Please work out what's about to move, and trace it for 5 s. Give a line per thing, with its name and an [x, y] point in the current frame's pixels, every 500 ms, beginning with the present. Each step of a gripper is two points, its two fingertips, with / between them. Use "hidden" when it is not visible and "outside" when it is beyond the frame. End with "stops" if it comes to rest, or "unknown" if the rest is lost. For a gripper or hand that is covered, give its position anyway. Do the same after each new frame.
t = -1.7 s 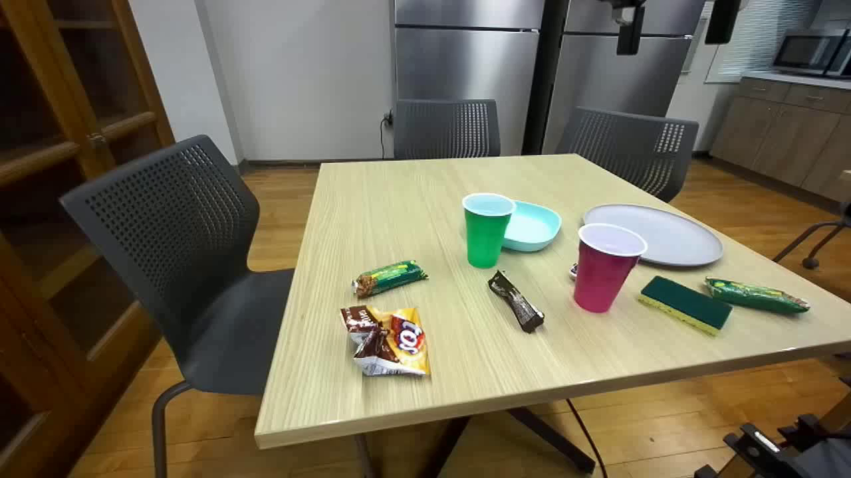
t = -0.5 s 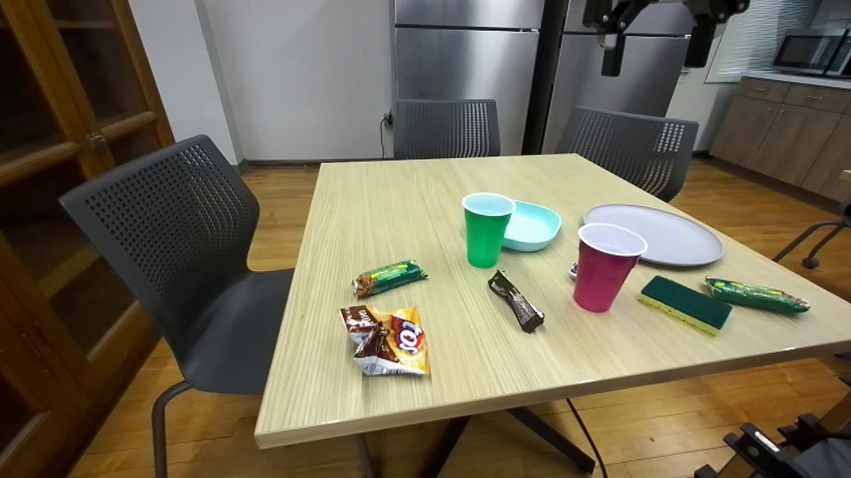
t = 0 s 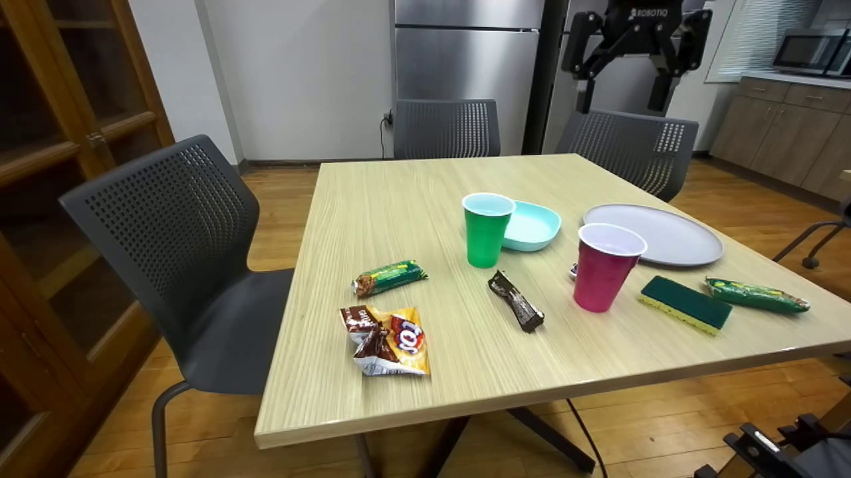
green plastic cup: [487, 230] [487, 230] [487, 230] [487, 230] [487, 230] [487, 230] [487, 230] [485, 230] [479, 228] [472, 220] [459, 206]
gripper: [650, 109]/[585, 113] [607, 143]/[549, 146] [591, 161]/[536, 165] [562, 175]/[512, 181] [536, 187]/[488, 194] [527, 194]/[480, 200] [526, 203]/[480, 210] [517, 211]/[485, 217] [503, 213]/[498, 214] [497, 207]/[495, 208] [482, 190]/[480, 191]

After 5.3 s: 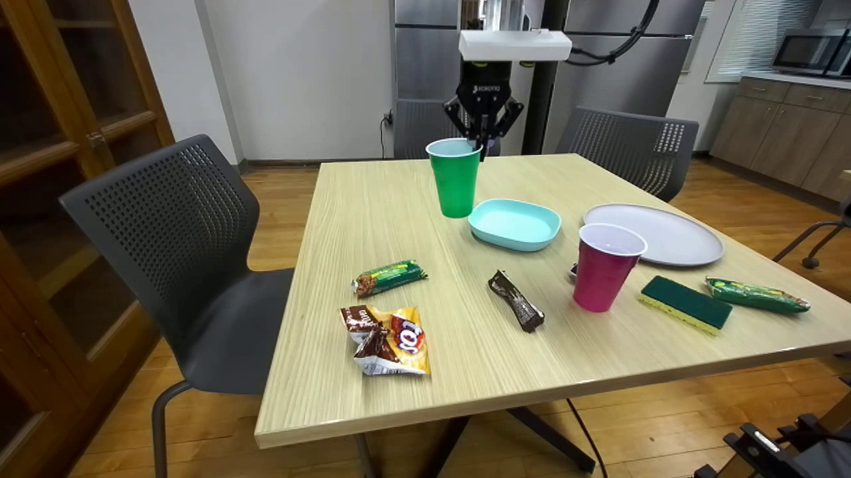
green plastic cup: [455, 177] [489, 142] [535, 127] [580, 128] [607, 145] [629, 165] [634, 178] [635, 190] [634, 200] stops
gripper: [480, 161]/[477, 161] [512, 123]/[510, 123] [563, 111]/[560, 111] [612, 114]/[609, 114] [639, 126]/[637, 126] [661, 154]/[658, 154] [664, 171]/[662, 170] [664, 181]/[661, 181] [659, 194]/[657, 194] [662, 191]/[644, 187] [682, 153]/[638, 144]

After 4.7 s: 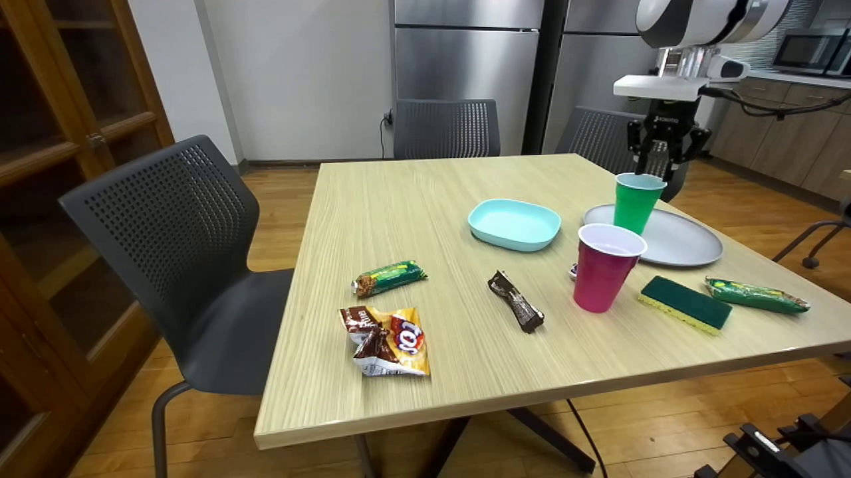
gripper: [667, 181]/[641, 175] [690, 141]/[640, 134] [683, 124]/[626, 125] [671, 127]/[614, 130] [671, 127]/[614, 131] [683, 145]/[625, 150] [711, 159]/[657, 165] [714, 186]/[667, 194] [687, 204]/[642, 213] [673, 223]/[630, 233] [669, 237]/[627, 248]

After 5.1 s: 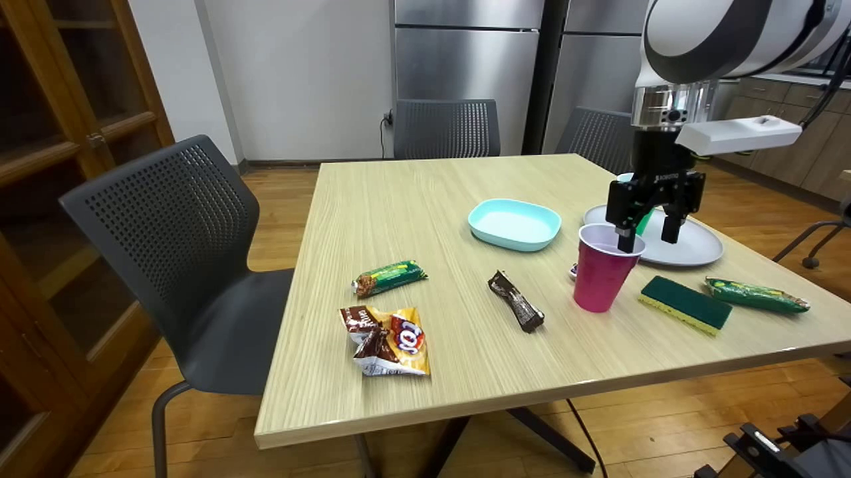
magenta plastic cup: [605, 267] [612, 269] [617, 267] [620, 253] [627, 231] [653, 213] [680, 197] [681, 199] [677, 207] [677, 214] [675, 218]
gripper: [667, 240]/[628, 251] [653, 250]/[639, 254] [645, 249]/[643, 250] [645, 242]/[642, 242] [654, 210]/[652, 210] [688, 189]/[686, 189] [718, 173]/[716, 173] [713, 181]/[710, 181] [707, 190]/[705, 190] [706, 199]/[704, 198] [703, 203]/[701, 203]

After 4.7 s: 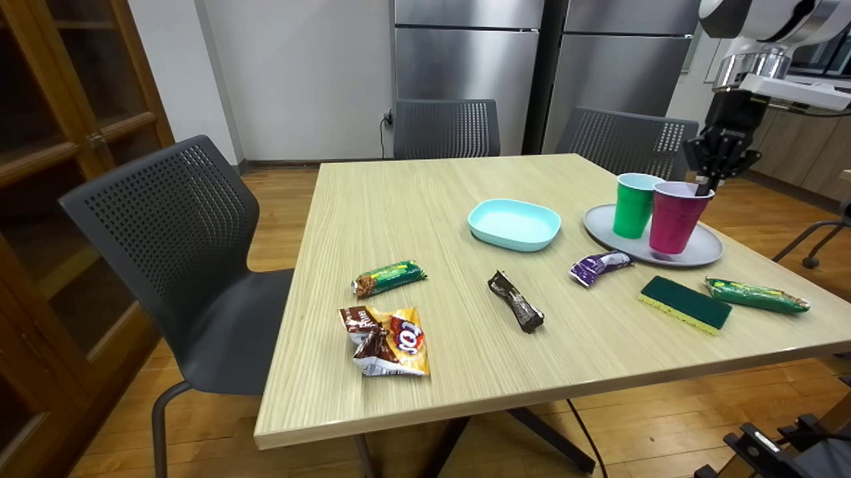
gripper: [706, 200]/[703, 200] [702, 204]/[699, 204] [708, 205]/[690, 202] [721, 193]/[680, 186] [732, 161]/[688, 155] [729, 146]/[675, 143] [702, 157]/[642, 155] [679, 181]/[619, 177] [676, 203]/[616, 198] [677, 208]/[616, 202] [667, 235]/[610, 226]

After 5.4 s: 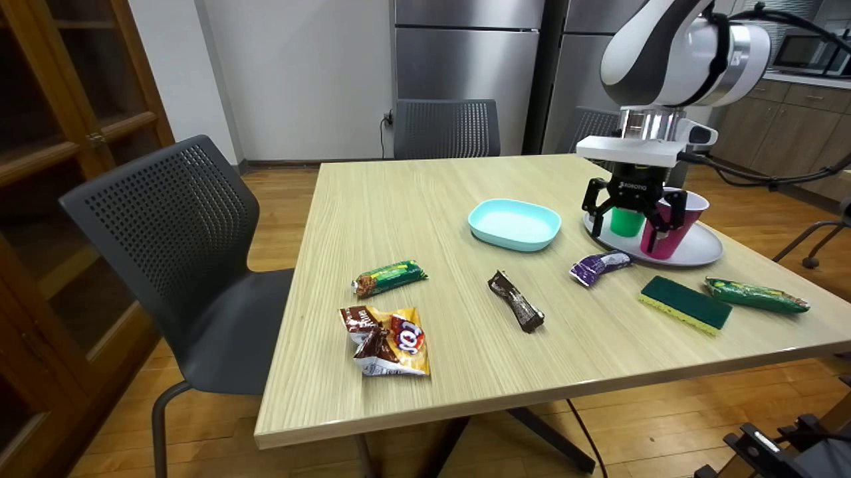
purple snack bar: [600, 267] [600, 267] [601, 268] [604, 268] [594, 248] [581, 223] [568, 199] [548, 198] [527, 202] [508, 206] [505, 212]
gripper: [651, 251]/[598, 238] [640, 267]/[593, 251] [624, 273]/[599, 263] [614, 270]/[605, 266] [605, 259]/[597, 256] [587, 224]/[579, 221] [573, 202]/[566, 199] [556, 194]/[548, 191] [530, 199]/[523, 197] [514, 209]/[508, 207] [513, 210]/[497, 205]

